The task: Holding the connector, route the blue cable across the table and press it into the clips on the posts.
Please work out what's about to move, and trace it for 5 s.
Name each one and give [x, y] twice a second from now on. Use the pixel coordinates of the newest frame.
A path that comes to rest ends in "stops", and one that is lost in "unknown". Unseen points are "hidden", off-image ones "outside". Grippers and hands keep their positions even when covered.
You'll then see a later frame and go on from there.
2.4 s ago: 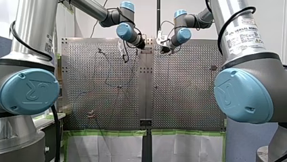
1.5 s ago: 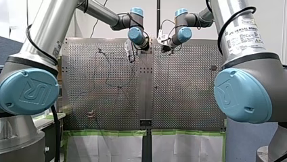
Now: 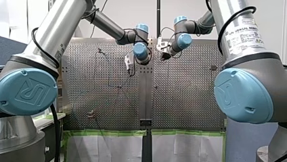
blue cable with connector: [110, 77] [112, 78] [113, 79] [115, 80] [117, 82] [118, 82] [118, 82] [119, 82] [120, 81] [121, 80] [123, 80]
robot's left gripper: [146, 61] [146, 68] [146, 81] [146, 87] [150, 90] [150, 86] [149, 88] [150, 88] [150, 91] [148, 87] [148, 86]
robot's right gripper: [163, 57] [165, 64] [165, 72] [166, 82] [170, 94] [172, 90] [173, 92] [174, 89] [177, 87] [179, 83] [180, 84]

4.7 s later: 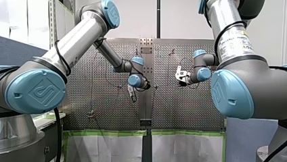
robot's left gripper: [149, 85] [147, 88] [146, 87] [155, 85] [159, 82] [163, 79] [169, 87] [169, 91] [168, 89] [167, 87] [166, 92]
robot's right gripper: [180, 83] [182, 84] [186, 83] stops

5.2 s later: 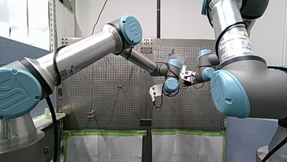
blue cable with connector: [125, 79] [125, 79] [125, 79] [125, 78] [126, 77] [127, 75] [128, 74] [129, 72] stops
robot's left gripper: [167, 90] [169, 82] [167, 86] [167, 86] [167, 78] [167, 70] [167, 62] [169, 56] [167, 55] [167, 52] [163, 55]
robot's right gripper: [184, 83] [184, 83] [184, 83] [183, 79] [183, 70] [185, 60] [189, 50] [187, 49] [186, 48] [187, 49] [188, 51]

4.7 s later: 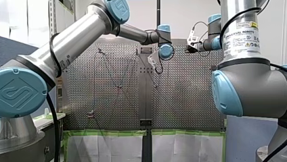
robot's left gripper: [165, 54] [165, 56] [165, 59] [166, 54] [169, 49] [162, 41] [162, 40] [161, 64] [158, 73] [155, 79] [151, 85]

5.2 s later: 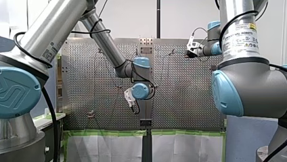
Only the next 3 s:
robot's left gripper: [149, 87] [144, 93] [138, 98] stops

